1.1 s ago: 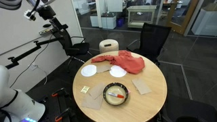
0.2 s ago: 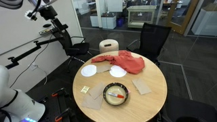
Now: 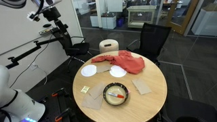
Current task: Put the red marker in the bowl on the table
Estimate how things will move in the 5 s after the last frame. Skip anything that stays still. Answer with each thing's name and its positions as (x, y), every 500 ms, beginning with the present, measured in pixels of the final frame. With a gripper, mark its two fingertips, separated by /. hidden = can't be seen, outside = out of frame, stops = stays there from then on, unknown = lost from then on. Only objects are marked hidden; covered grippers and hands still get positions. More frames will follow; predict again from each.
gripper: (69, 38)/(67, 36) (81, 50)/(79, 44) (91, 62)/(92, 54) (98, 74)/(101, 65) (100, 80)/(104, 70) (101, 81)/(105, 71) (105, 86)/(110, 77) (110, 90)/(115, 81) (114, 93)/(118, 84) (115, 96)/(118, 87) (114, 98)/(118, 90)

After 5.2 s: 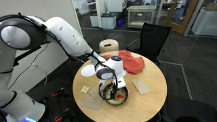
red-capped marker: (116, 95) (116, 96) (117, 95) (116, 88) (108, 79) (97, 72) (94, 69) (98, 71) (101, 74) (103, 76) (103, 77)
gripper: (114, 99)/(118, 90) (115, 99)/(117, 94) (117, 97)/(118, 95) (117, 90)/(118, 88) (109, 81)/(110, 79) (96, 74)/(97, 72) (94, 70)/(95, 69) (99, 72)/(99, 71) (102, 75)/(102, 74) (103, 76)/(104, 72) (102, 74)/(104, 68)

